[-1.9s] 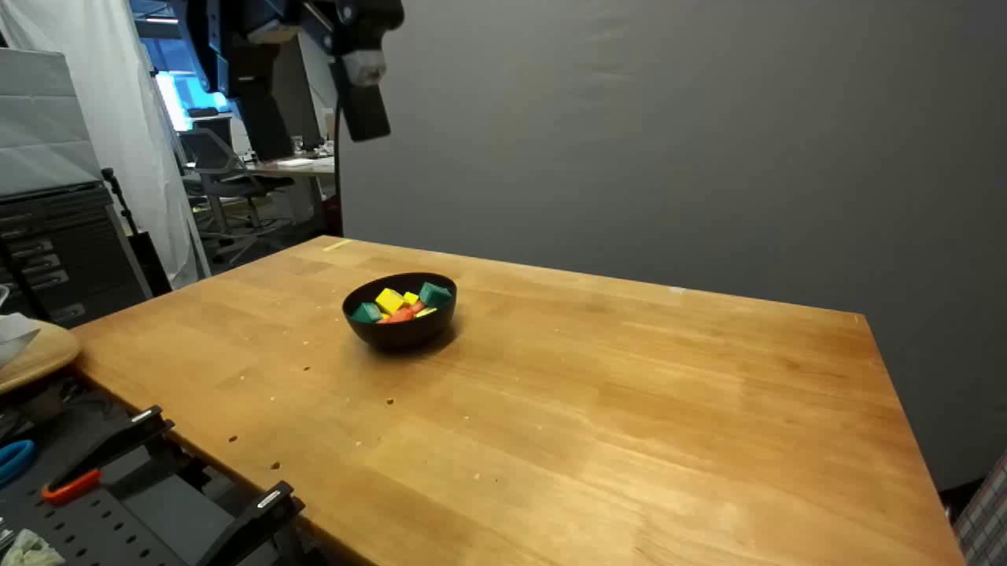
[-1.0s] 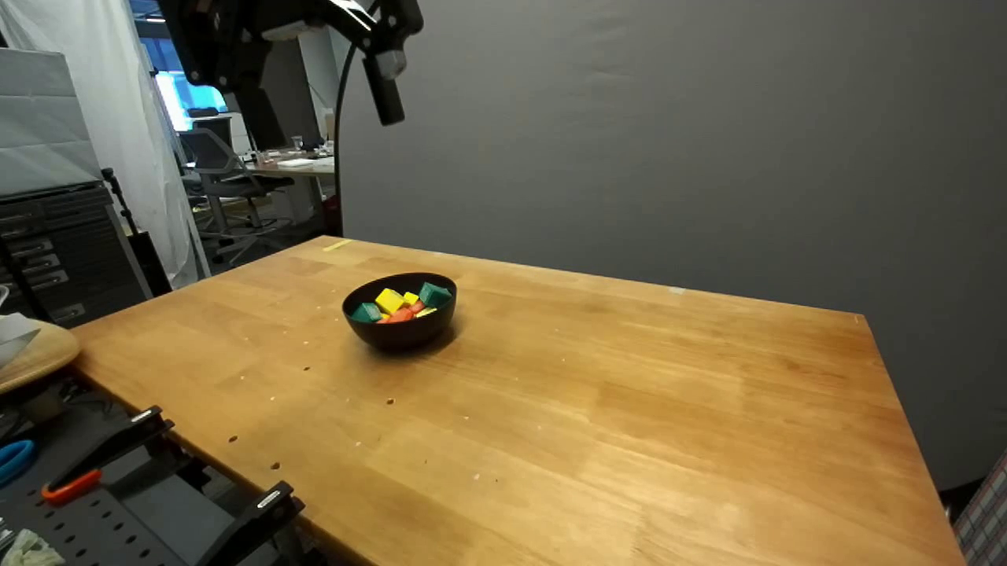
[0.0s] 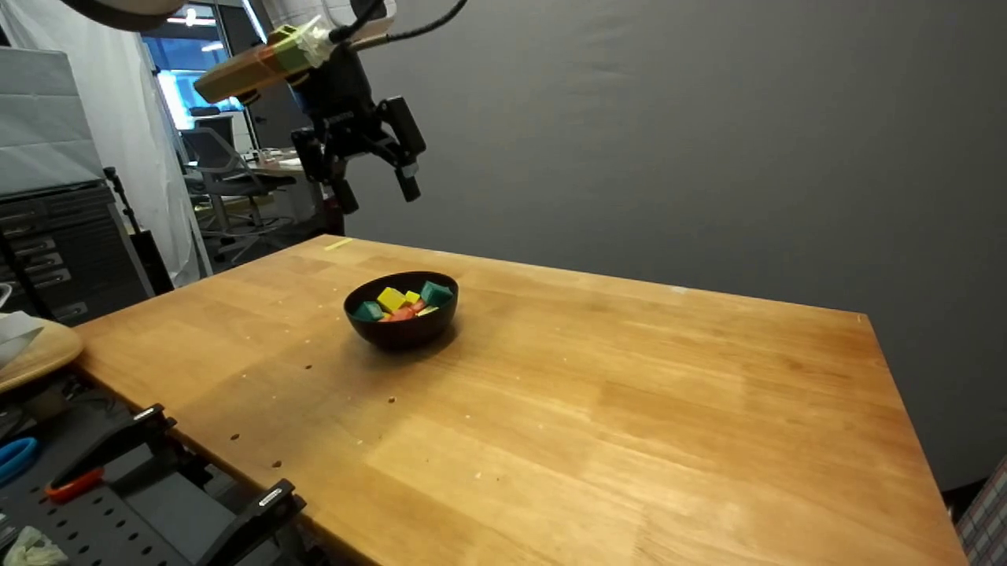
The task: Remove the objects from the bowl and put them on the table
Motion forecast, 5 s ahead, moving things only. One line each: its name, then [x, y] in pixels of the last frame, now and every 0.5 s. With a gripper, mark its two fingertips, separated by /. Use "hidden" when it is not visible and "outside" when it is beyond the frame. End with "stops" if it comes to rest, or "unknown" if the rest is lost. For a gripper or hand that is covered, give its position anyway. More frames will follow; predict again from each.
gripper: [414, 200]/[356, 214] [421, 228]/[366, 235] [403, 278]/[353, 268] [413, 282]/[371, 276] [425, 297]/[387, 290] [421, 311]/[395, 303] [413, 311]/[386, 301] [412, 279]/[383, 266] [413, 292]/[375, 274] [410, 312]/[374, 296] [404, 310]/[383, 301]

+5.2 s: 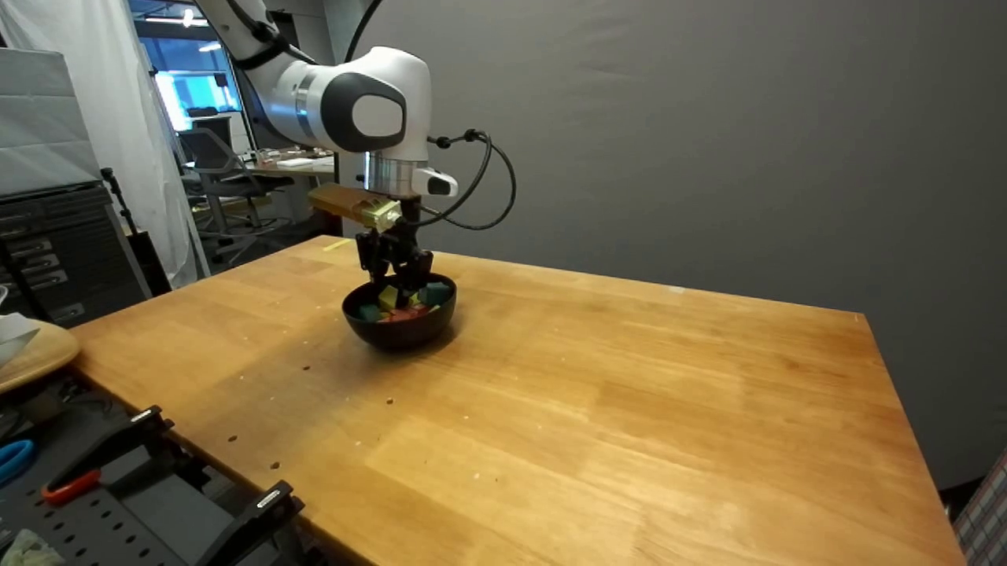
bright yellow block: [390, 299] [378, 258] [327, 244] [327, 286] stops
large green block: [434, 296] [434, 294] [434, 294] [434, 294] [434, 294] [434, 294] [434, 294] [433, 294] [447, 279] [469, 256] [509, 308]
gripper: [404, 310]/[383, 302] [392, 260]/[368, 259] [336, 243]/[310, 248] [341, 287]/[316, 293] [364, 255]/[318, 267] [425, 241]/[378, 246] [436, 286]/[396, 277] [443, 303]/[409, 292] [443, 306]/[427, 300] [472, 268]/[455, 263] [528, 321]/[511, 311]

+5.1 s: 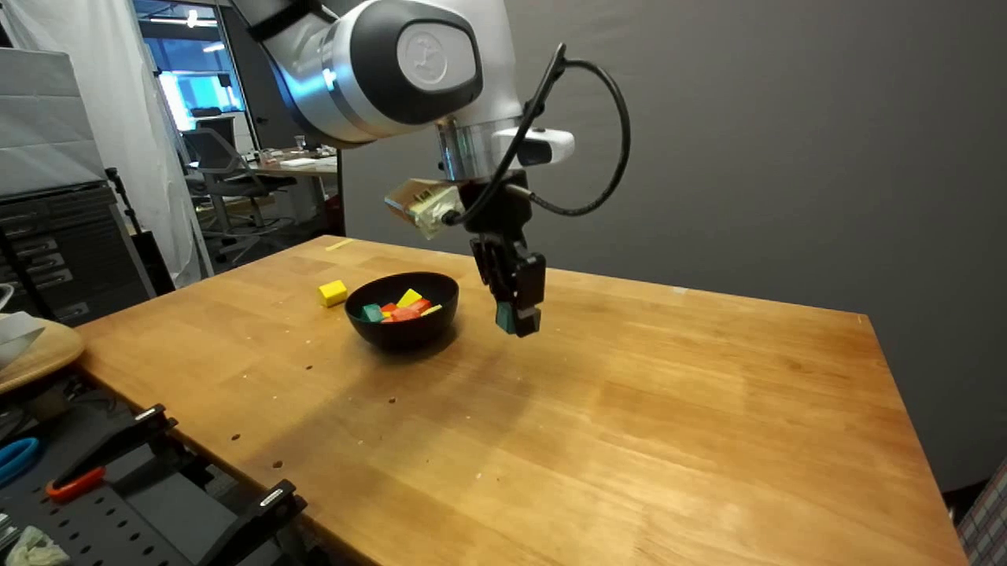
large green block: [514, 318] [484, 375] stops
pale yellow block: [411, 302] [411, 302] [411, 302] [411, 302] [411, 302] [412, 301] [418, 299] [425, 297] [436, 293] [475, 271] [513, 248]
red notched block: [419, 310] [419, 310] [419, 310] [419, 310] [419, 310] [419, 310] [417, 305] [415, 299] [419, 291] [456, 268] [493, 245]
gripper: [526, 334]/[510, 323] [510, 376]/[485, 354] [497, 282]/[460, 266] [476, 263]/[438, 251] [447, 291]/[410, 278] [442, 314]/[402, 305] [443, 330]/[400, 324] [432, 330]/[397, 327] [443, 304]/[407, 306] [478, 246]/[441, 251] [518, 263]/[482, 261]

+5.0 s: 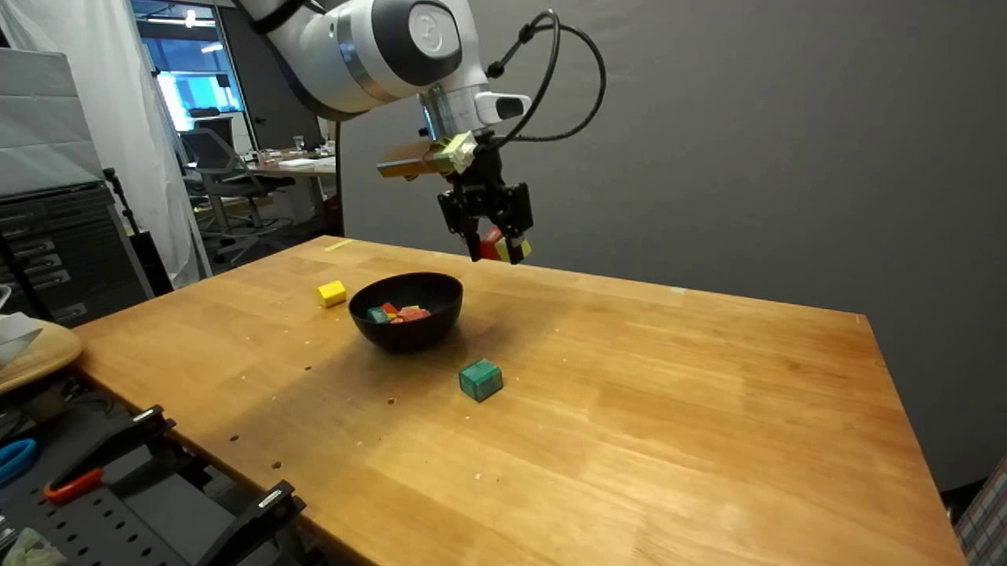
pale yellow block: [513, 248] [521, 290] [527, 308] stops
red notched block: [493, 245] [504, 287] [509, 302] stops
red-orange block: [415, 316] [415, 316] [415, 316] [415, 316] [415, 316] [415, 316] [415, 316] [417, 315] [418, 314] [419, 310] [420, 296]
gripper: [518, 263]/[482, 261] [525, 307]/[493, 300] [531, 298]/[489, 290] [486, 244]/[440, 243] [459, 288]/[403, 289] [455, 296]/[401, 296] [452, 305]/[400, 306] [457, 311]/[406, 312] [450, 318]/[410, 318] [436, 305]/[412, 307] [424, 237]/[403, 246]

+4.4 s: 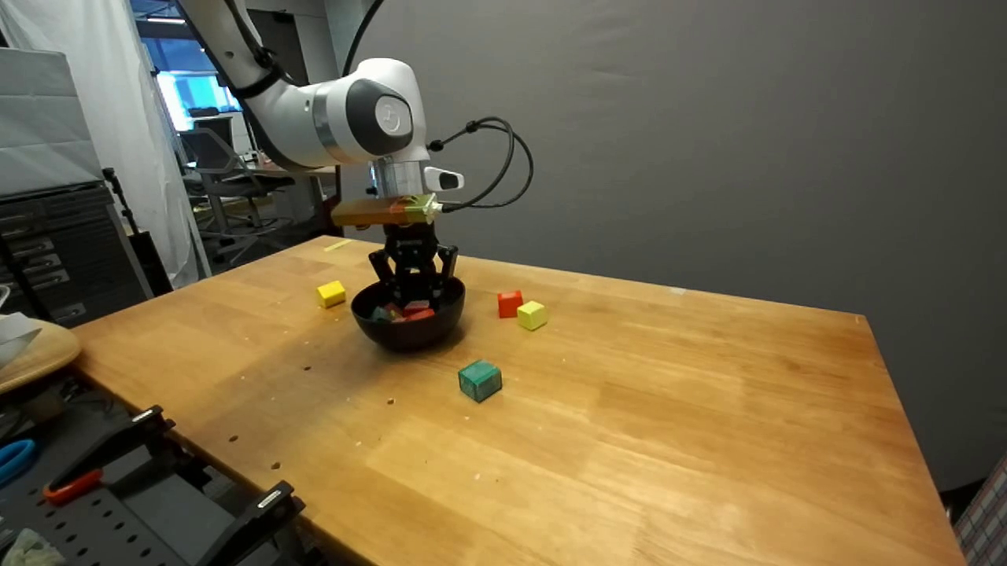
red-orange block: [419, 313] [420, 299] [421, 285] [423, 276] [426, 278] [426, 278] [426, 278] [426, 278] [426, 278] [426, 278] hidden
gripper: [436, 313]/[412, 313] [428, 246]/[406, 253] [424, 250]/[404, 258] [437, 261]/[403, 273] [454, 219]/[408, 237] [502, 261]/[446, 282] [504, 269]/[449, 290] [475, 277]/[425, 296] [446, 290]/[398, 309] [436, 315]/[394, 328] [431, 327]/[405, 333]

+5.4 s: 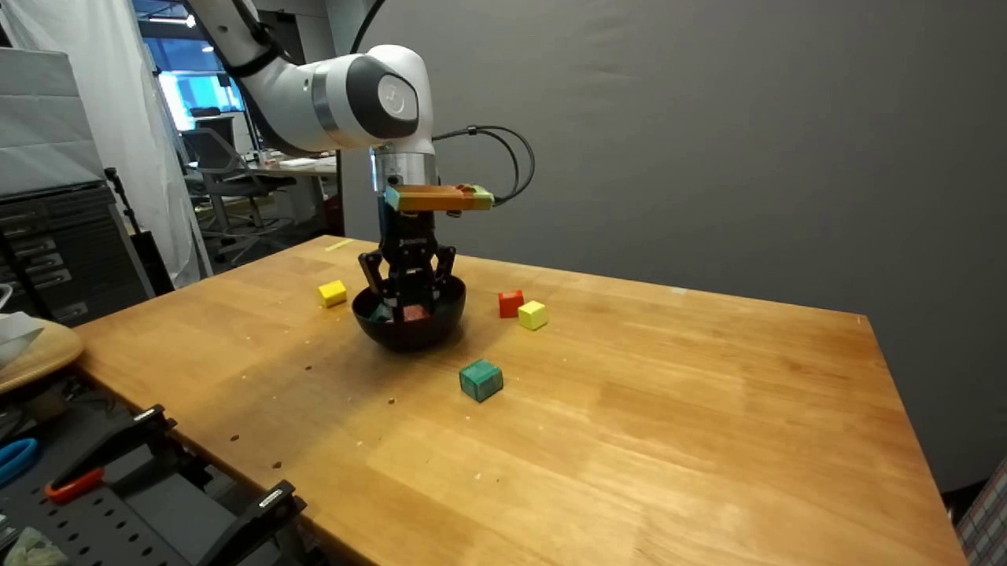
red cube: [415, 316] [363, 281] [315, 307] [317, 327] stops
gripper: [428, 319]/[402, 325] [374, 271]/[345, 282] [328, 299]/[300, 310] [331, 322]/[300, 335] [350, 289]/[298, 311] [420, 235]/[367, 255] [464, 261]/[416, 269] [451, 282]/[411, 286] [431, 302]/[392, 304] [435, 309]/[394, 310] [436, 316]/[394, 316]

